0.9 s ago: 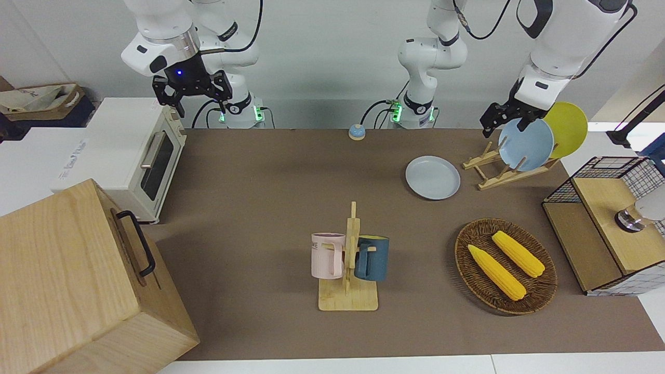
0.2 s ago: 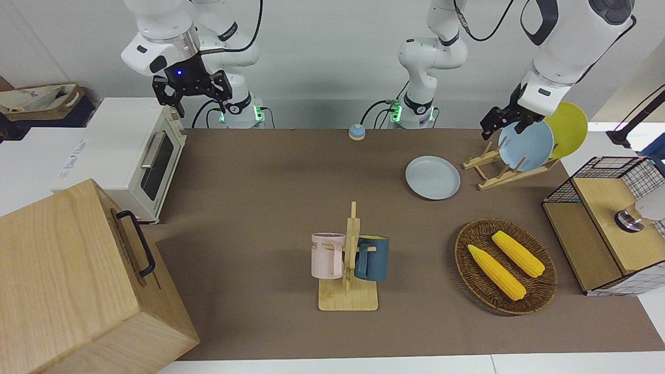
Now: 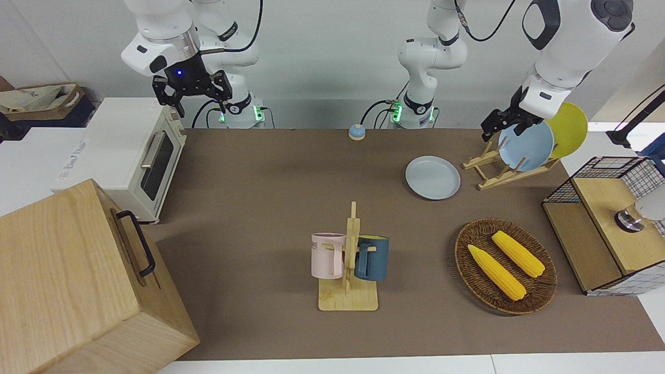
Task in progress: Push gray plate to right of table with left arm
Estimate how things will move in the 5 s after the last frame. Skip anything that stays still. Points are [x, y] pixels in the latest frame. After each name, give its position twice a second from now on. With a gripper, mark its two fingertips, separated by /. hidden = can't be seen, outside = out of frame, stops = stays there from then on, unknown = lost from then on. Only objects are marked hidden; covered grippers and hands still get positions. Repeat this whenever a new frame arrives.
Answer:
gray plate: [432, 178] [432, 178] [432, 178] [432, 178] [432, 178] [433, 178] [436, 178] [436, 179] [434, 180] [420, 183] [398, 188]
robot's left gripper: [486, 139]/[515, 133] [477, 146]/[504, 140] [466, 163]/[490, 157] [454, 173]/[476, 168] [448, 177]/[470, 173] [453, 177]/[469, 175] [460, 176]/[461, 176] [460, 176]/[461, 176] [459, 176]/[460, 176] [440, 180]/[441, 180] [416, 180]/[417, 180]

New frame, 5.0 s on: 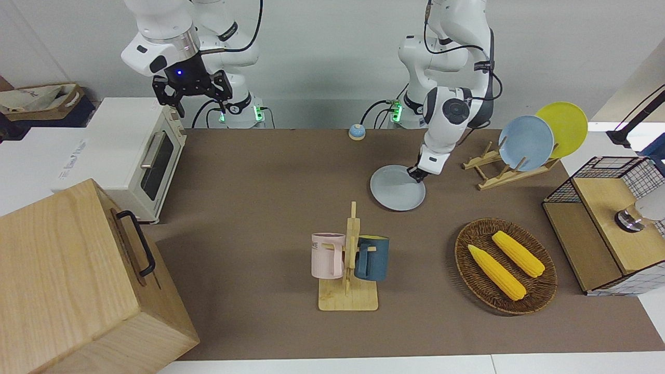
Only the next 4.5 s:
gray plate: [398, 188] [359, 185] [326, 182] [306, 187] [302, 188] stops
robot's left gripper: [416, 180]/[417, 180] [379, 176]/[380, 175] [345, 172]/[346, 172] [324, 175]/[325, 175] [315, 178]/[322, 173] [308, 179]/[328, 166] [336, 172]/[359, 159] [392, 158]/[419, 147] [437, 154]/[466, 147] [462, 149]/[494, 147]

